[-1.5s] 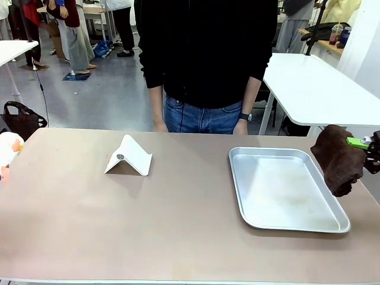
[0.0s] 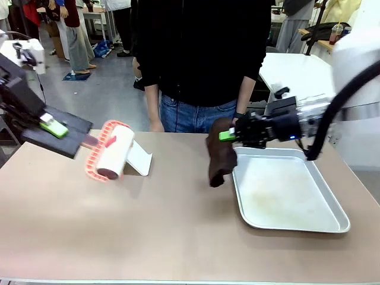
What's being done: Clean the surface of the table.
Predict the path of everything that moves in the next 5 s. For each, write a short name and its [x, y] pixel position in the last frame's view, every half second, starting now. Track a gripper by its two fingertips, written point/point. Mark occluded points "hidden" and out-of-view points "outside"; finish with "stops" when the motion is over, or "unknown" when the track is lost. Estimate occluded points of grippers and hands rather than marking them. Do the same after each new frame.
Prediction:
lint roller with black handle: [83, 143] [104, 160] [116, 167] [138, 171] [144, 162] [142, 154] [137, 151] [135, 152] [133, 152] stops
brown cloth: [221, 152] [212, 161] [215, 161] [211, 174] [210, 177] stops
robot's left gripper: [62, 133]/[62, 138] [96, 158]/[93, 160] [99, 158]/[95, 160] [134, 165]/[128, 167] [140, 147]/[135, 150] [138, 145]/[132, 147] [131, 140]/[126, 142] [128, 141]/[123, 143] [129, 141]/[123, 143] [130, 144]/[124, 146] [135, 140]/[115, 146]
robot's right gripper: [223, 140]/[222, 137] [209, 154]/[207, 152] [214, 150]/[212, 149] [211, 163]/[209, 161] [211, 166]/[208, 165] [211, 165]/[208, 164] [211, 165]/[208, 164] [211, 165]/[208, 164] [211, 165]/[208, 164] [211, 165]/[208, 164] [217, 168]/[203, 161]

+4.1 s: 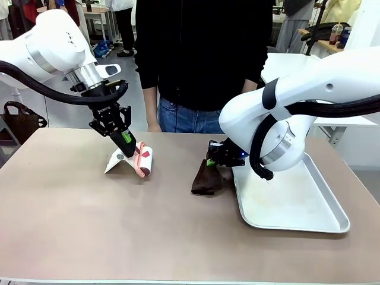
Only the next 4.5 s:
robot's left gripper: [129, 142]/[124, 144] [130, 144]/[124, 146] [135, 139]/[113, 146] [125, 141]/[106, 146] [118, 134]/[93, 143] [81, 108]/[64, 129] [24, 132]/[14, 163] [29, 117]/[29, 151] [39, 113]/[40, 146] [35, 113]/[36, 147]
robot's right gripper: [211, 165]/[208, 164] [211, 165]/[208, 164] [220, 170]/[202, 160] [220, 171]/[201, 161] [223, 169]/[201, 158] [232, 159]/[211, 145] [268, 164]/[256, 141] [294, 164]/[293, 133] stops

